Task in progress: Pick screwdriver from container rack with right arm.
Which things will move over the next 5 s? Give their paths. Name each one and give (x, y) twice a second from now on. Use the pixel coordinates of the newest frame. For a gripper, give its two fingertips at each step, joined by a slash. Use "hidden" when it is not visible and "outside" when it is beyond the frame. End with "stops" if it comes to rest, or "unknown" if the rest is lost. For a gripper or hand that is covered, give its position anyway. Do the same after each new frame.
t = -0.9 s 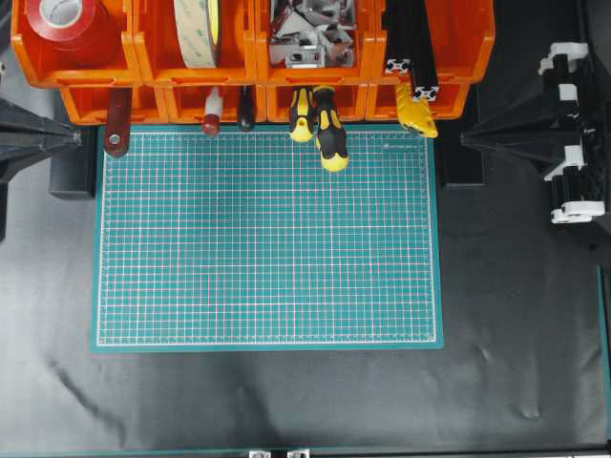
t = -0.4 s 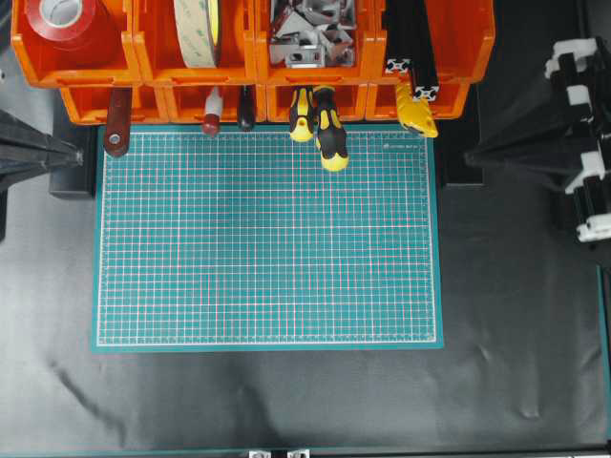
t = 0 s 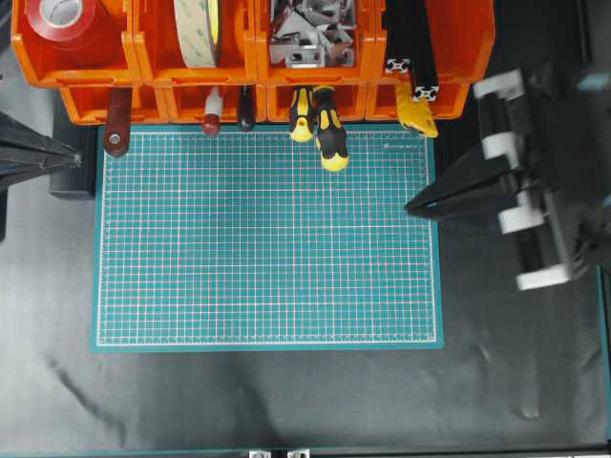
long yellow and black screwdriver: (325, 97) (325, 97) (325, 97) (325, 97) (325, 97) (325, 97) (331, 98) (339, 114) (345, 159) (363, 244) (347, 301)
robot's left gripper: (84, 155)/(83, 163) (83, 153)/(82, 160) (83, 152)/(82, 160) (85, 153)/(84, 160) (85, 155)/(84, 162) (85, 154)/(84, 161) (79, 151)/(78, 158) (79, 149)/(78, 156) (78, 148)/(78, 156) (79, 148)/(78, 156) (58, 150)/(57, 158)
robot's right gripper: (413, 212)/(410, 200) (368, 188)/(367, 178) (355, 198)/(357, 184) (336, 207)/(339, 152) (321, 170)/(323, 115) (320, 161)/(323, 128) (322, 158)/(326, 126) (325, 168)/(331, 136) (339, 216)/(342, 185) (370, 295)/(376, 269) (355, 387)/(348, 372)

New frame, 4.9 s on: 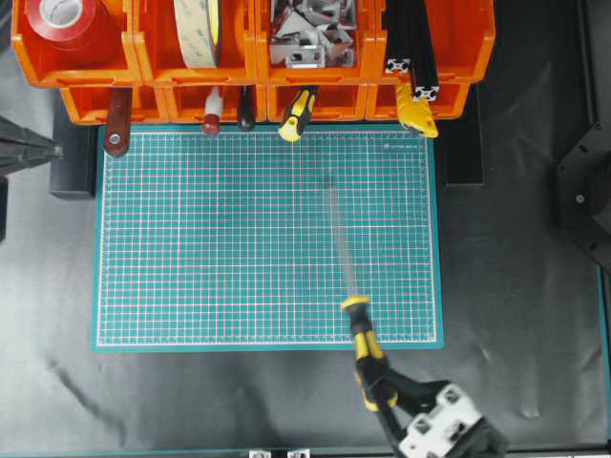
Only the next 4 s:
long yellow and black screwdriver: (356, 306) (310, 282) (282, 259) (283, 247) (286, 249) (308, 231) (319, 219) stops
robot's left gripper: (65, 149)/(64, 156) (46, 149)/(45, 157) (53, 148)/(52, 157) (55, 149)/(54, 157) (55, 149)/(54, 157) (55, 149)/(53, 157) (56, 151)/(54, 159) (47, 160)/(45, 168) (40, 159)/(38, 167)
robot's right gripper: (362, 383)/(358, 366) (332, 372)/(315, 359) (309, 293)/(292, 274) (314, 299)/(297, 279) (310, 303)/(294, 282) (327, 315)/(300, 273) (319, 328)/(311, 268) (358, 314)/(368, 233) (455, 214)/(467, 133)

